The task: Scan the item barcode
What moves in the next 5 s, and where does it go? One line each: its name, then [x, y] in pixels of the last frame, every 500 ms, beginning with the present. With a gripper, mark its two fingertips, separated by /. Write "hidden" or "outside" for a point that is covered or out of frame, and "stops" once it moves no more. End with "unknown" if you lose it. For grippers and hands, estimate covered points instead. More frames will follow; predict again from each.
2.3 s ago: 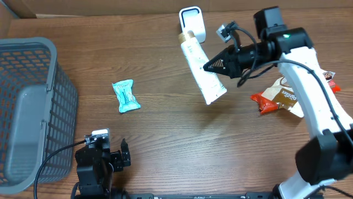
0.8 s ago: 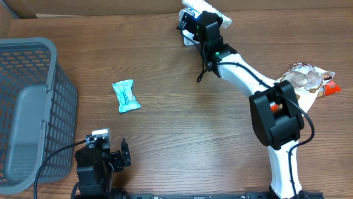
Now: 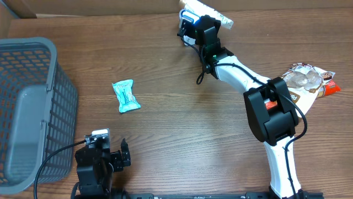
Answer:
white tube with gold cap: [205, 11] [213, 6] [241, 33] [276, 74] [285, 83] [286, 78] stops
cream and brown snack pouch: [298, 89] [298, 89] [298, 89] [299, 92] [303, 104] [308, 115] stops
robot's right gripper: [208, 18]/[208, 18] [215, 28]/[215, 28] [257, 39]/[257, 39] [283, 74]/[283, 74] [287, 82]/[298, 95] [261, 44]/[283, 55] [154, 87]/[173, 80] [135, 99]/[152, 88] [129, 105]/[144, 94] [125, 107]/[138, 94] [127, 98]/[136, 90]

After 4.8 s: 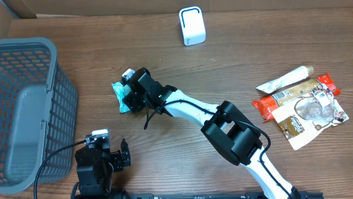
small teal packet: [126, 96] [125, 94] [149, 85] [168, 86] [187, 88] [206, 90] [206, 91] [206, 92] [207, 94] [211, 101] [212, 102]
robot's right gripper: [125, 100]/[137, 88] [133, 96]/[135, 95] [157, 85]/[157, 85] [206, 80]/[206, 80] [201, 95]/[204, 91] [182, 106]/[193, 95] [210, 67]/[210, 67] [208, 91]/[208, 91] [201, 94]/[210, 96] [211, 97]/[223, 99] [225, 105]/[236, 112]

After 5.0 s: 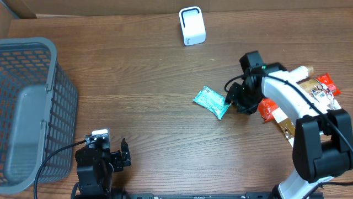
small teal packet: [212, 102] [211, 102] [206, 104] [205, 102] [204, 101] [205, 93] [209, 78] [214, 70] [198, 40] [195, 11] [204, 4]
robot's right gripper: [225, 105]/[236, 112] [219, 104]/[224, 106] [217, 102]/[217, 102] [214, 107]/[219, 107] [214, 106]/[214, 106] [211, 97]/[211, 97] [221, 79]/[221, 79] [228, 74]/[228, 74] [213, 43]/[213, 43] [206, 14]/[206, 14] [209, 6]/[209, 6]

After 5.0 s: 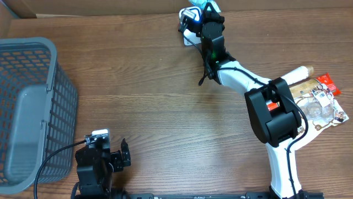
small teal packet: [204, 4] [202, 8] [200, 11] [197, 11] [197, 12] [217, 25] [301, 56] [300, 83] [299, 104] stops
cream and brown snack pouch: [308, 115] [308, 115] [308, 115] [308, 115] [308, 115] [308, 115] [308, 115] [310, 121] [312, 127] stops
robot's right gripper: [209, 6]/[209, 6] [204, 10]/[204, 10] [204, 9]/[204, 9] [199, 11]/[199, 11] [202, 12]/[202, 12] [242, 30]/[242, 30] [314, 70]/[314, 70] [297, 83]/[316, 99] [283, 84]/[311, 91] [278, 121]/[310, 116] [275, 96]/[315, 77]

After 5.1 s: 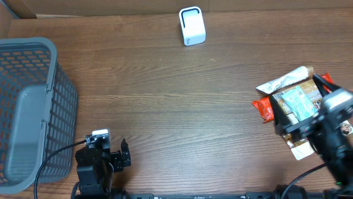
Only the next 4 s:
robot's left gripper: [93, 146]/[123, 142] [93, 146]/[123, 142] [93, 146]/[123, 142] [93, 146]/[123, 142] [93, 146]/[123, 142] [102, 111]/[133, 114] [109, 115]/[139, 119] stops
robot's right gripper: [269, 97]/[309, 77] [250, 116]/[281, 104] [262, 112]/[292, 111] stops

